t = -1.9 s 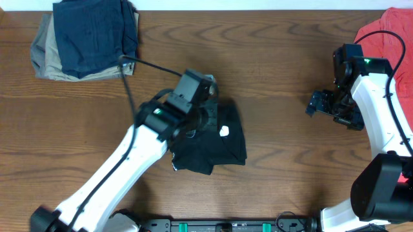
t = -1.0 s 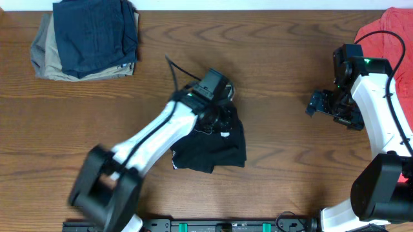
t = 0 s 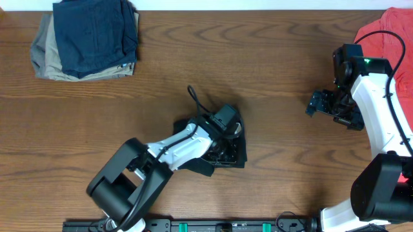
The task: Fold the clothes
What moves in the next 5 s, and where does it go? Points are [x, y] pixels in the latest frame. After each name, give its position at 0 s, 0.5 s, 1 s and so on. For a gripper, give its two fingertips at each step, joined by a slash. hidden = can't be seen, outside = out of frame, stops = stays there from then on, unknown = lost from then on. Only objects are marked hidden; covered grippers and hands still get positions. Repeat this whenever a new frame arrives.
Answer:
robot's left gripper: [238, 164]/[238, 164] [245, 152]/[245, 152] [236, 135]/[237, 135] [243, 146]/[244, 146] [230, 130]/[231, 130] [211, 142]/[211, 142] [221, 156]/[221, 156] [225, 140]/[225, 140] [215, 121]/[216, 121] [209, 124]/[209, 124] [212, 120]/[213, 120]

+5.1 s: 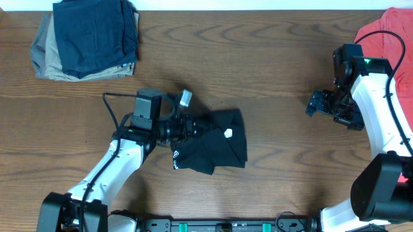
robot's left gripper: [212, 125]/[212, 125] [205, 159]/[206, 158] [207, 160]/[208, 160] [189, 129]/[203, 132] [143, 142]/[163, 130] [99, 136]/[125, 119] [123, 146]/[147, 132] [140, 149]/[162, 136] [140, 147]/[166, 138] [125, 160]/[154, 151] [139, 151]/[168, 143]

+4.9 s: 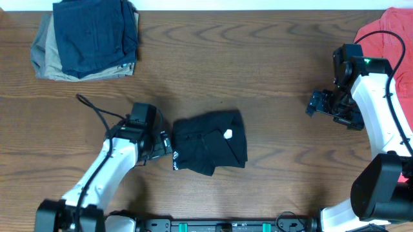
black folded garment: [210, 141] [210, 141] [212, 141] [211, 133] [203, 114] [178, 85] [155, 59] [134, 35] [123, 22] [115, 22] [100, 28]
robot's left gripper: [135, 156]/[164, 149] [160, 146]/[186, 140] [177, 144]/[198, 139] [185, 138]/[186, 138] [179, 104]/[180, 104] [150, 77]/[151, 77] [130, 42]/[131, 41] [108, 14]/[110, 14] [102, 3]/[103, 2] [94, 7]/[95, 6] [63, 25]/[64, 24]

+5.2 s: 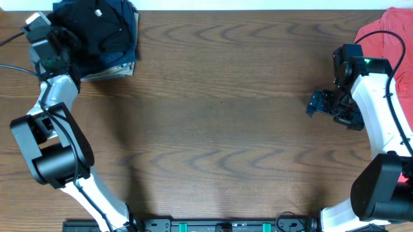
robot's left gripper: [56, 31]/[59, 29] [28, 21]/[54, 3] [64, 31]/[88, 16] [62, 31]/[88, 18] [60, 60]/[90, 40] [107, 137]/[138, 126] [111, 147]/[143, 140] [120, 147]/[152, 144] [128, 130]/[159, 135] [115, 131]/[147, 129] [110, 132]/[144, 131]

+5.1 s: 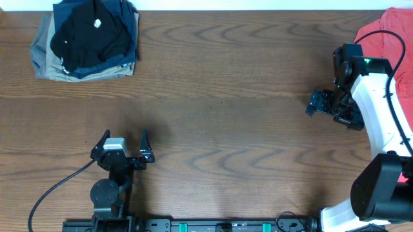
robot's right gripper: [314, 116]/[347, 127] [314, 116]/[347, 127] [314, 116]/[347, 127] [312, 115]/[346, 127] [320, 107]/[356, 120] [336, 108]/[375, 125] [362, 128]/[405, 148] [353, 135]/[392, 151] [312, 135]/[346, 137] [300, 128]/[334, 126] [295, 130]/[329, 127]

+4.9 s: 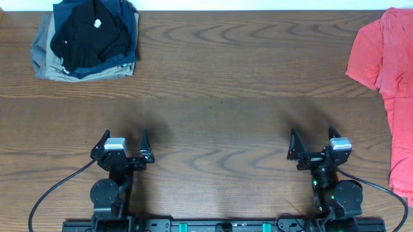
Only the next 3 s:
robot's right gripper: [294, 130]/[328, 127] [297, 131]/[332, 128] [305, 130]/[341, 129] stops

